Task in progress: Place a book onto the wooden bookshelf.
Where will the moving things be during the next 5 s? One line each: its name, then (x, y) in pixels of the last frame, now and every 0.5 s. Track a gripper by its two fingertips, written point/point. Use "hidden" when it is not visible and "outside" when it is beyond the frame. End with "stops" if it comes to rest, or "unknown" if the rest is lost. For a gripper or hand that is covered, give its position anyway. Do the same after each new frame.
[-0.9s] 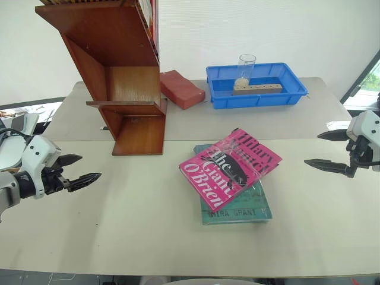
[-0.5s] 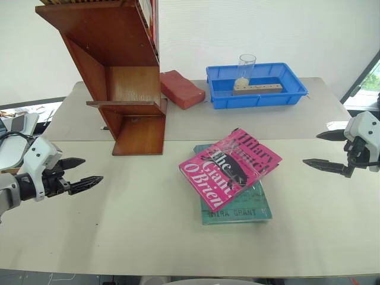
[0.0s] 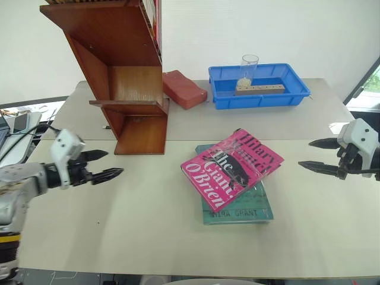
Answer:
pink hardcover book: (229, 167) (229, 167) (225, 165) (217, 166) (211, 166) (213, 164) (203, 173) (207, 174) (218, 175) (216, 171) (205, 162)
left gripper: (109, 153)/(124, 170) (165, 141)/(179, 148) (190, 154)/(197, 154) (193, 165)/(198, 162) (191, 170)/(194, 166) (191, 173)/(194, 169) (183, 180)/(185, 176) (187, 179)/(190, 175) (199, 184)/(202, 181) (204, 189)/(207, 186) (198, 188)/(201, 185)
right gripper: (308, 144)/(298, 163) (289, 173)/(288, 175) (266, 161)/(266, 162) (250, 157)/(249, 158) (242, 156)/(242, 158) (245, 158)/(245, 160) (247, 161)/(247, 163) (248, 162)/(248, 164) (247, 162)/(247, 164) (240, 162)/(240, 164) (246, 160)/(246, 162)

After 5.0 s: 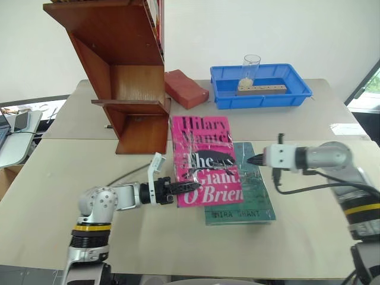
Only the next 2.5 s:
pink hardcover book: (205, 162) (235, 99) (199, 77) (153, 88) (141, 91) (138, 91)
left gripper: (198, 188)/(201, 185) (194, 119)/(198, 122) (160, 70)/(162, 79) (129, 81)/(130, 91) (115, 82)/(117, 99) (103, 77)/(105, 102)
right gripper: (246, 160)/(246, 162) (287, 147)/(287, 149) (291, 114)/(291, 116) (274, 91)/(274, 93) (267, 88)/(267, 90) (265, 88)/(265, 90)

